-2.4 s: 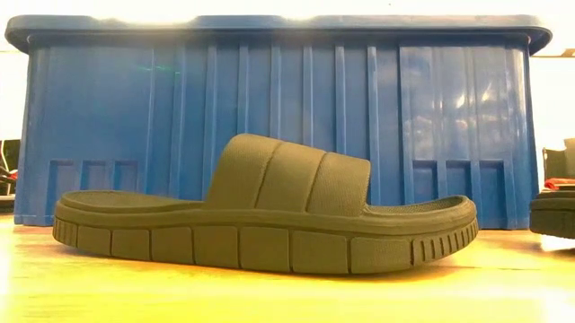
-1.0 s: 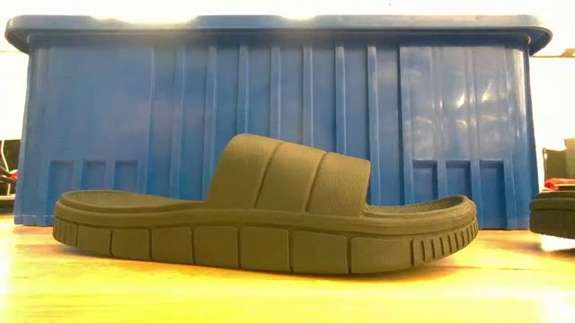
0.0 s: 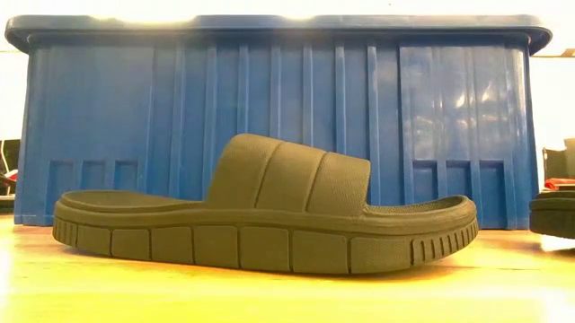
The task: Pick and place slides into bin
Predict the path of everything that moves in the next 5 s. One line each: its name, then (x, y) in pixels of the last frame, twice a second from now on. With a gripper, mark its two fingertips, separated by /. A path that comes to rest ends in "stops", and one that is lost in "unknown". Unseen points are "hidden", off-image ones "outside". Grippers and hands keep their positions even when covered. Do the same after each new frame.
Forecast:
pink slide sandal: hidden (269, 7) (284, 22) hidden hidden hidden hidden hidden hidden hidden hidden

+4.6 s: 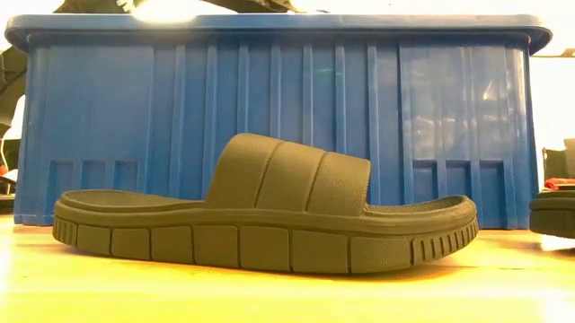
left gripper: outside outside outside outside outside (268, 56)/(293, 52) (268, 22)/(288, 20) outside outside outside outside

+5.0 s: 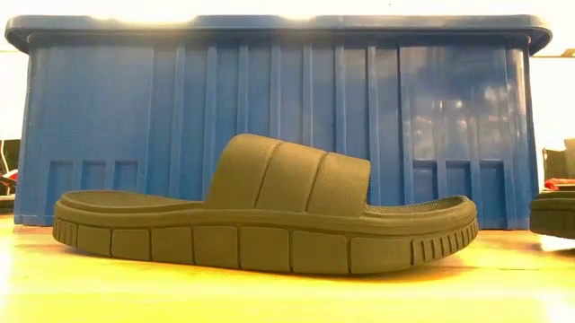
black slide sandal: (559, 208) (559, 208) (559, 208) (558, 208) (558, 199) hidden hidden hidden hidden (416, 1) hidden

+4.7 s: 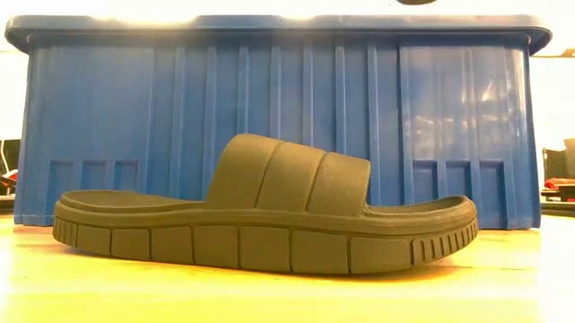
right gripper: outside outside outside (391, 79)/(410, 82) (394, 94)/(413, 97) (382, 97)/(424, 100) outside outside outside outside outside

